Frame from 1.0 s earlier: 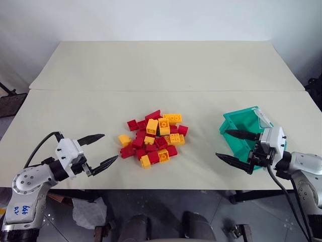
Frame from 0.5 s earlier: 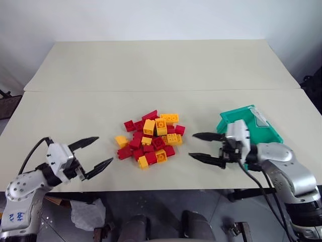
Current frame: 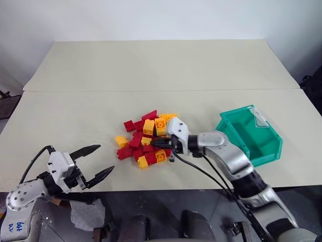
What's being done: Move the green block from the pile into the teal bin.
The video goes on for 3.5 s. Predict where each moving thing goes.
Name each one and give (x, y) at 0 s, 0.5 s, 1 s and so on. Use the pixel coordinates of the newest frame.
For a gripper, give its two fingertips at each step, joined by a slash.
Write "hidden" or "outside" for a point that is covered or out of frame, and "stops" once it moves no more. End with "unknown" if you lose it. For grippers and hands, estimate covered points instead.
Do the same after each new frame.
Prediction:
green block: hidden (160, 126) (158, 126) (156, 126) (156, 126) (157, 126) (156, 119) (230, 107)
yellow block: (149, 127) (146, 118) (143, 115) (141, 115) (141, 115) (142, 115) (142, 115) (146, 114)
yellow rectangular block: (160, 126) (157, 109) (150, 106) (149, 106) (149, 106) (149, 106) (149, 106) (154, 105)
long yellow block: (169, 119) (167, 112) (170, 112) (169, 111) (169, 111) (170, 111) (170, 112) (174, 112)
long red block: (150, 117) (144, 112) (138, 112) (137, 112) (137, 112) (137, 112) (137, 112) (142, 111)
left gripper: (101, 146)/(115, 166) (112, 135)/(126, 157) (110, 135)/(124, 154) (106, 138)/(121, 157) (107, 137)/(122, 156) (109, 136)/(124, 155) (113, 135)/(127, 155) (128, 133)/(139, 155)
right gripper: (152, 139)/(150, 144) (158, 122)/(159, 125) (153, 135)/(151, 139) (162, 117)/(159, 130) (162, 118)/(159, 135) (159, 117)/(155, 134) (159, 112)/(153, 124) (238, 102)/(225, 113)

